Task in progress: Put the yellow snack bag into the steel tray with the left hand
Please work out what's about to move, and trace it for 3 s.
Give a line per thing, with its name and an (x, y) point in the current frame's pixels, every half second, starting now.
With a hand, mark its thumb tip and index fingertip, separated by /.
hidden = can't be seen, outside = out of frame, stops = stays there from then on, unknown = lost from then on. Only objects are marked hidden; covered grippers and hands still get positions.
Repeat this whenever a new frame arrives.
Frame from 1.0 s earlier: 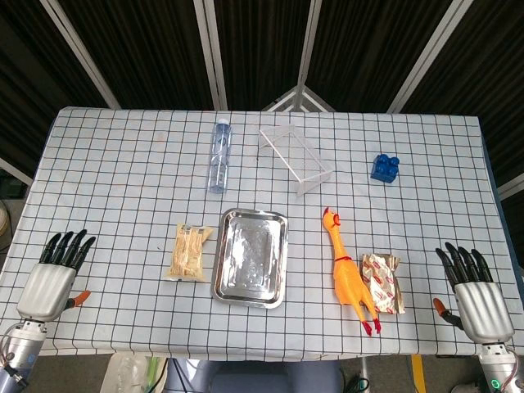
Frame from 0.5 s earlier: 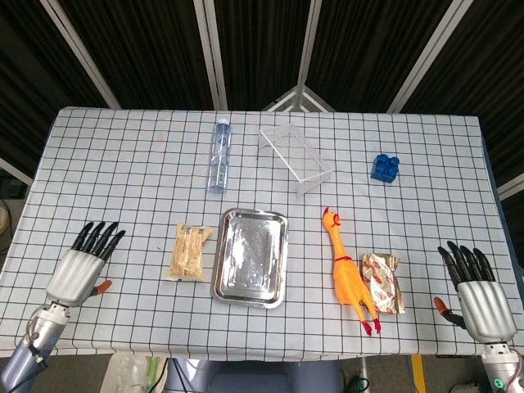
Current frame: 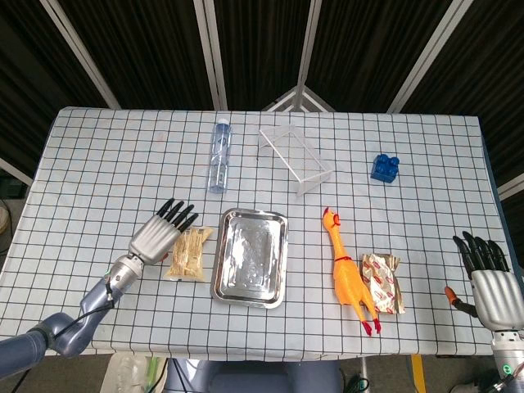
yellow snack bag: (189, 253) (189, 254) (188, 259) (195, 251) (245, 253) (257, 250) (259, 250)
left hand: (168, 255)/(197, 214) (183, 251)/(210, 220) (187, 253)/(205, 233) (191, 242)/(210, 220) (244, 244)/(264, 222) (239, 254)/(267, 222) (215, 261)/(245, 223)

